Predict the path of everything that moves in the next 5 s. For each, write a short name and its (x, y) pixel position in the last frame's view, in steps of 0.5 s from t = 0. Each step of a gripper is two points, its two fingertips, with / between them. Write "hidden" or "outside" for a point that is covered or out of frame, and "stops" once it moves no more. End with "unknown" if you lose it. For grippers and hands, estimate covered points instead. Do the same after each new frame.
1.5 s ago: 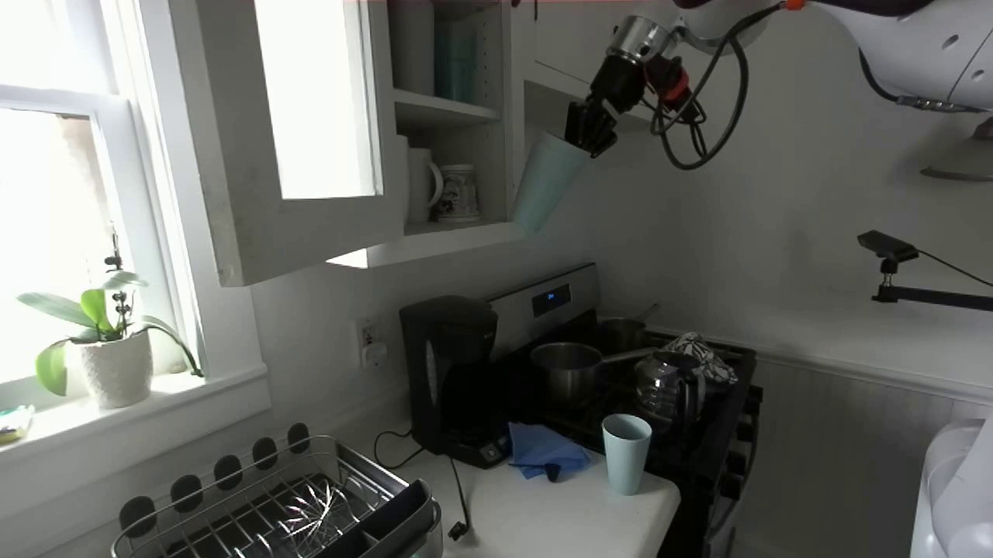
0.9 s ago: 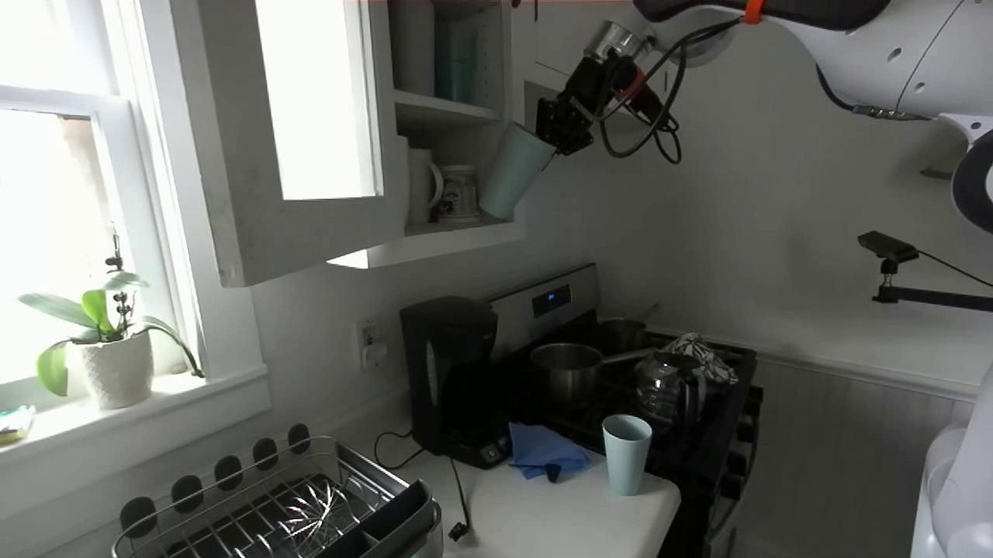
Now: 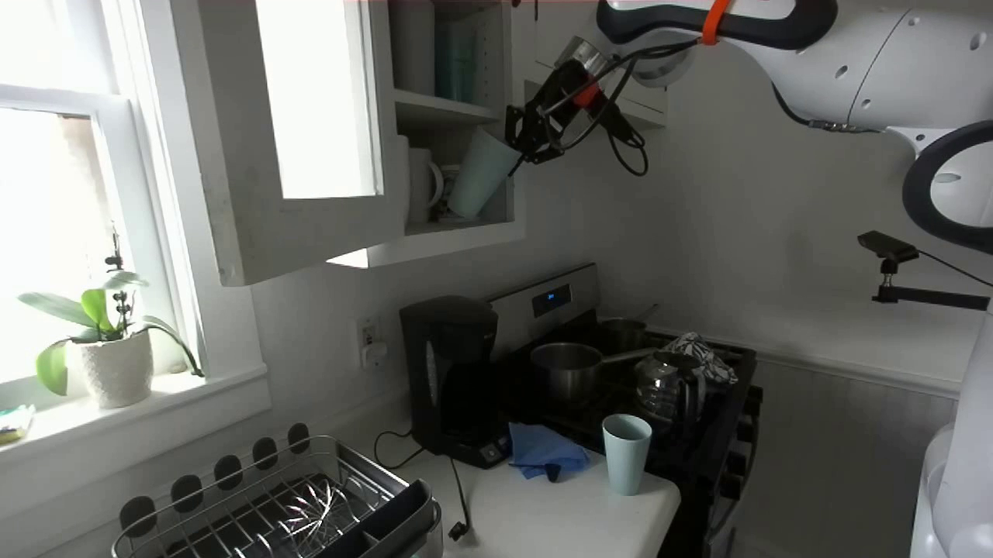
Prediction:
light blue plastic cup: (481, 172) (475, 177) (467, 179) (464, 179) (474, 180) (479, 181) (477, 180) (467, 181) stops
gripper: (508, 175)/(505, 173) (500, 182)/(497, 180) (496, 184)/(484, 175) (489, 183)/(487, 181) (502, 179)/(499, 178) (503, 179)/(497, 177) (500, 176)/(475, 164) (507, 169)/(467, 150) (499, 176)/(459, 157) (497, 167)/(458, 147) (499, 152)/(460, 130)

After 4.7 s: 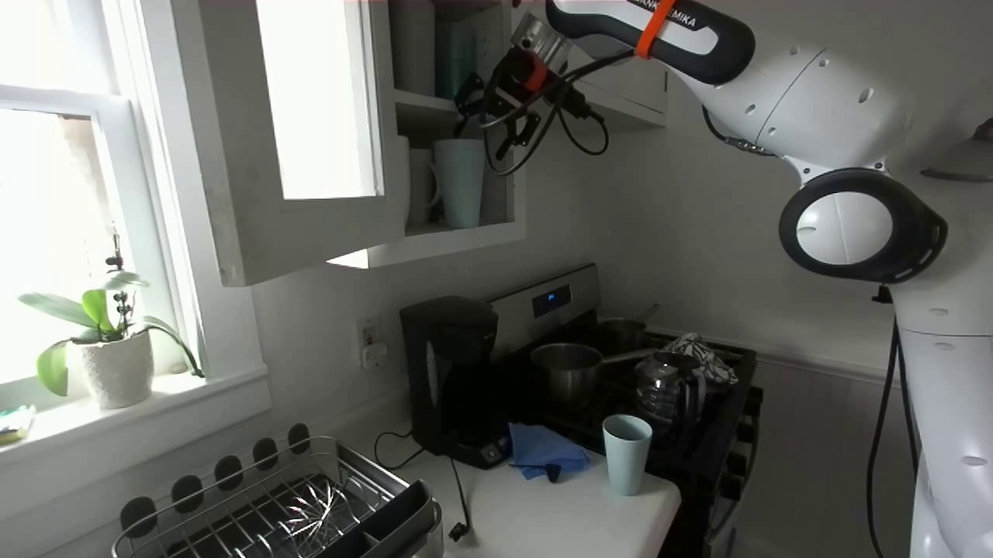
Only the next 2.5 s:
gripper: (498, 158)/(459, 137) (500, 145)/(462, 123) (504, 121)/(470, 97) (519, 121)/(490, 100) (536, 125)/(512, 109) (558, 134)/(537, 120)

